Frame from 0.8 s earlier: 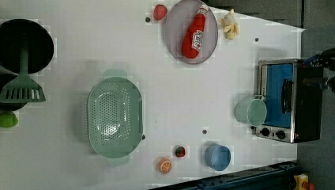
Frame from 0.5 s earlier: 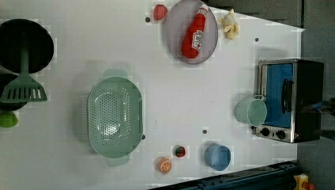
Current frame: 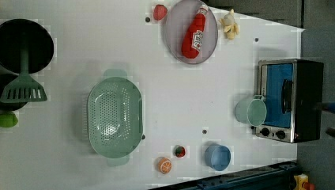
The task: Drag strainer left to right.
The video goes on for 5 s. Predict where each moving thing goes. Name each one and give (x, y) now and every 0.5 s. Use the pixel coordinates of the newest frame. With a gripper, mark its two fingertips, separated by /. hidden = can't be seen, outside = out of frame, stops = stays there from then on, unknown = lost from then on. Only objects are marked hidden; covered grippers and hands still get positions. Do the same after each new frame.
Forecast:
green oval strainer: (114, 118) (114, 118) (114, 118) (116, 117) (127, 113) (139, 109) (149, 107) (169, 106) (191, 99) (206, 100) (214, 101)
black robot gripper: (315, 107)/(326, 131) (186, 117)/(209, 139) (152, 111)/(165, 137) (132, 108)/(139, 136) (137, 102)/(144, 129) (143, 97)/(148, 122) (155, 95)/(158, 120) (173, 95)/(176, 118) (195, 90)/(196, 112) (208, 90)/(210, 111) (217, 91)/(220, 112)

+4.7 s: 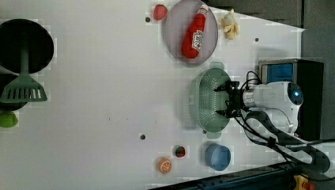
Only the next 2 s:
green oval strainer: (211, 100) (216, 101) (221, 102) stops
black robot gripper: (214, 90)/(215, 111) (221, 91)/(223, 112) (228, 92)/(232, 113) (261, 89)/(267, 114) outside

